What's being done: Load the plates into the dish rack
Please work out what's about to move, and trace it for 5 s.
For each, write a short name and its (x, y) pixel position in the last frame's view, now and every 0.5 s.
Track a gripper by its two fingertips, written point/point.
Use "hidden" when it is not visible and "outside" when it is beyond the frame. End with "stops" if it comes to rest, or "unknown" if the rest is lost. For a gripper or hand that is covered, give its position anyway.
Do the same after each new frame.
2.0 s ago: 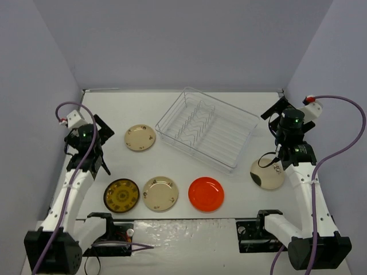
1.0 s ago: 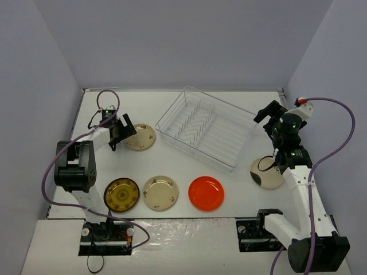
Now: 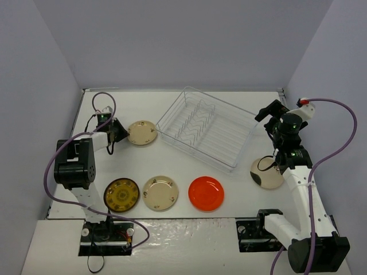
small beige floral plate: (142, 133) (133, 128) (133, 116) (161, 111) (182, 109) (189, 113) (211, 88) (209, 92) (204, 97) (203, 102) (203, 110)
robot's left gripper: (128, 135)/(128, 134) (118, 130)/(119, 130) (115, 115)/(116, 115) (143, 104)/(144, 105) (170, 97)/(171, 98) (174, 101)/(175, 103) (144, 92)/(164, 99) (113, 124)/(135, 119) (104, 130)/(126, 123) stops
robot's right gripper: (262, 110)/(280, 123) (261, 110)/(280, 123) (232, 112)/(251, 114) (189, 123)/(203, 114) (193, 119)/(208, 108) (192, 115)/(194, 114) (219, 96)/(221, 95) (216, 91)/(218, 89) (210, 96)/(211, 95) (208, 100)/(209, 98) (205, 108)/(211, 99)

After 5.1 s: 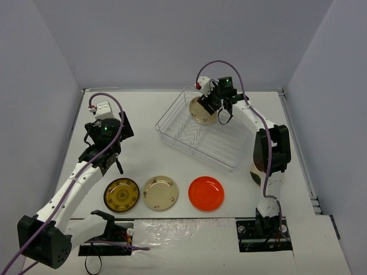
cream plate with dark patch: (267, 173) (267, 173) (267, 173) (267, 173) (267, 173) (266, 172) (265, 168) (274, 158) (287, 141) (267, 115) (224, 101)
robot's left gripper: (103, 132)/(125, 125) (105, 130)/(127, 123) (110, 124)/(130, 117) (113, 124)/(132, 118) (115, 121)/(134, 114) (116, 121)/(134, 115) (112, 122)/(131, 114) (109, 123)/(128, 116) stops
robot's right gripper: (205, 108)/(211, 99) (207, 93)/(225, 81) (282, 118)/(301, 132) (277, 157)/(288, 176) (276, 165)/(284, 185) (278, 168)/(283, 182) (279, 172)/(280, 175) (286, 169)/(286, 170) (304, 149)/(304, 151) (282, 112)/(283, 113) (236, 94)/(238, 94)

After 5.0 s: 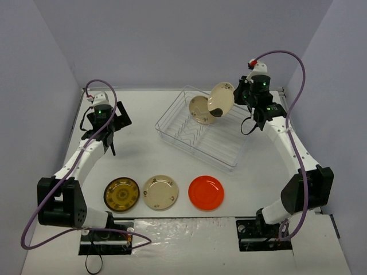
cream plate with dark patch: (221, 100) (211, 94) (204, 93) hidden hidden hidden hidden (200, 115) stops
robot's left gripper: (108, 125)/(127, 117) (107, 125)/(126, 118) (107, 126)/(126, 118) (106, 126)/(125, 118) (106, 126)/(125, 118) (106, 126)/(125, 118) (106, 127)/(125, 119) (105, 128)/(124, 120) (97, 130)/(116, 119) (98, 136)/(117, 125) (99, 136)/(117, 126)
robot's right gripper: (235, 93)/(236, 93) (218, 84)/(219, 84) (201, 85)/(202, 84) (197, 88)/(198, 87) (193, 94)/(193, 92) (195, 94)/(195, 92) (194, 103)/(195, 101) (189, 109)/(196, 92) (178, 110)/(199, 100) (198, 169)/(219, 165) (208, 195)/(230, 196)

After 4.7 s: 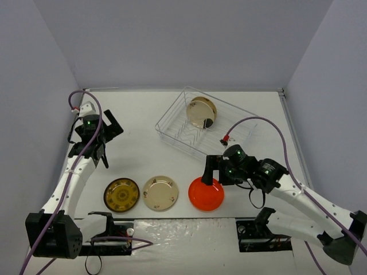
red plate: (206, 194) (206, 194) (206, 194) (203, 193) (199, 188) (196, 152) (195, 113) (200, 101) (200, 104) (199, 110) (199, 114)
robot's left gripper: (99, 136)/(117, 125) (99, 137)/(118, 126) (99, 137)/(118, 126) (99, 137)/(118, 127) (98, 136)/(117, 126) (99, 138)/(118, 128) (97, 138)/(116, 127) (94, 139)/(113, 128) (95, 140)/(113, 129) (94, 141)/(113, 130) (94, 144)/(113, 133)
robot's right gripper: (202, 180)/(222, 179) (209, 196)/(231, 198) (214, 195)/(228, 198) (216, 193)/(220, 194) (214, 189)/(217, 190) (212, 157)/(213, 157) (214, 101)/(215, 101) (207, 92)/(208, 90) (201, 93)/(201, 92) (199, 98)/(200, 97) (198, 105)/(200, 102)

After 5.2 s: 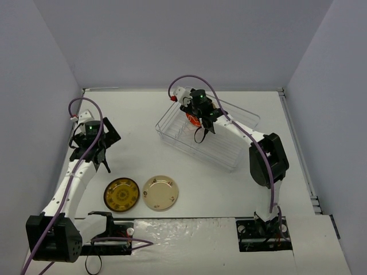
beige floral plate: (161, 193) (161, 193) (161, 193) (161, 193) (161, 194) (164, 194) (170, 146) (193, 100) hidden hidden (196, 114)
robot's right gripper: (196, 108)/(201, 100) (185, 101)/(202, 86) (158, 153)/(173, 137) (164, 185)/(180, 173) (171, 185)/(175, 182) (174, 185)/(175, 184) (183, 142)/(184, 141) (208, 89)/(209, 88) (201, 91)/(201, 89) (200, 97)/(201, 96) (198, 103)/(199, 102)

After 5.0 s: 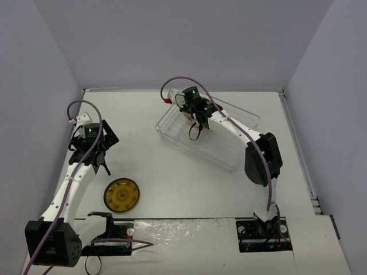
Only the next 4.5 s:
yellow patterned plate with brown rim: (122, 195) (122, 195) (122, 195) (122, 195) (122, 195) (122, 195) (122, 195) (124, 191) (132, 179) (134, 170)
robot's left gripper: (91, 148)/(110, 136) (91, 149)/(110, 137) (87, 150)/(106, 137) (87, 162)/(105, 147) (96, 200)/(109, 180) (100, 207)/(112, 188) (102, 209)/(113, 190) (107, 205)/(118, 188) (120, 189)/(122, 186) (120, 178)/(122, 177)
robot's right gripper: (198, 104)/(199, 103) (190, 112)/(200, 96) (157, 113)/(174, 99) (143, 166)/(156, 152) (162, 147)/(177, 137) (172, 139)/(186, 133) (172, 138)/(186, 132) (174, 137)/(188, 132) stops

